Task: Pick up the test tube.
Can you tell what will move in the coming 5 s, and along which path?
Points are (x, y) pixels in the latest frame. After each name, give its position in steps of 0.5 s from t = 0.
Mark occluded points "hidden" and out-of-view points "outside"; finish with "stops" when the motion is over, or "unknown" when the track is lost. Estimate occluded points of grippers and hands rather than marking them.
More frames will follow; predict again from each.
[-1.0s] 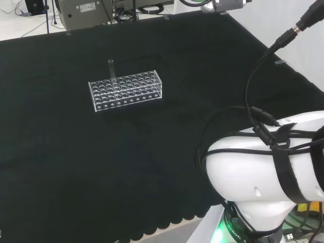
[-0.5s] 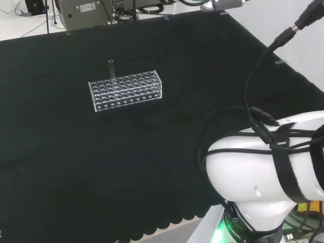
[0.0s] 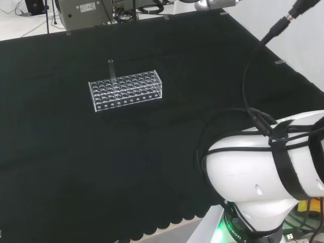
robot's hand: outside outside outside (131, 13) (124, 28) (119, 39) (115, 47) (113, 59) (111, 65) (106, 67) (104, 67)

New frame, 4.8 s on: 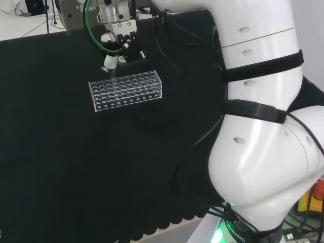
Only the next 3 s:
clear glass test tube: (114, 78) (114, 78) (112, 76) (110, 74) (108, 70) (106, 61) (103, 45)
robot's hand: (104, 67) (107, 67) (111, 67) (106, 62) (106, 56) (105, 50) (103, 36)

